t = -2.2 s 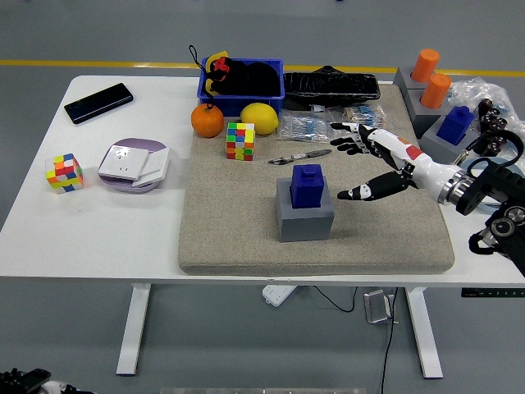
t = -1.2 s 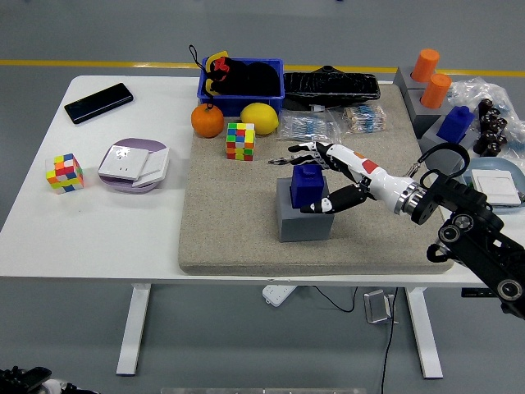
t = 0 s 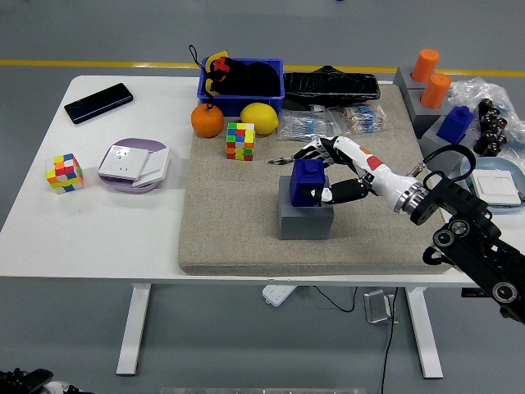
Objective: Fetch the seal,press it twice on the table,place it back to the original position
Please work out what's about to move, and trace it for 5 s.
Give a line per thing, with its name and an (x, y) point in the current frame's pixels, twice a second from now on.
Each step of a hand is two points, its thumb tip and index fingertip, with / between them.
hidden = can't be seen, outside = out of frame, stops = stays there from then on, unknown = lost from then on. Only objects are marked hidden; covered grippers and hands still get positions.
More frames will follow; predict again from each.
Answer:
blue square seal: (308, 182) (322, 158) (356, 184) (355, 204) (348, 193) (318, 163) (307, 177) (305, 183) (307, 184) (310, 185) (311, 187)
right robot hand: (302, 192)/(293, 158) (317, 168)/(308, 131) (351, 193)/(343, 159) (351, 212)/(343, 181) (343, 203)/(337, 172) (314, 177)/(306, 140) (303, 190)/(294, 154) (301, 195)/(292, 161) (305, 196)/(293, 163) (308, 197)/(295, 165) (308, 200)/(295, 169)

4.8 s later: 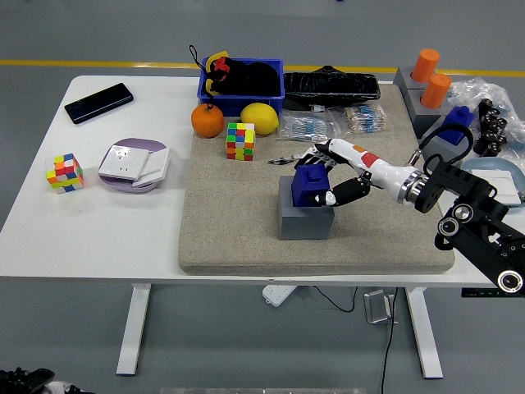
right robot hand: (308, 199)/(295, 167) (308, 203)/(295, 171) (306, 203)/(293, 171) (305, 210)/(281, 164) (319, 205)/(303, 153) (381, 190)/(385, 142) (439, 185)/(455, 144) outside outside outside outside

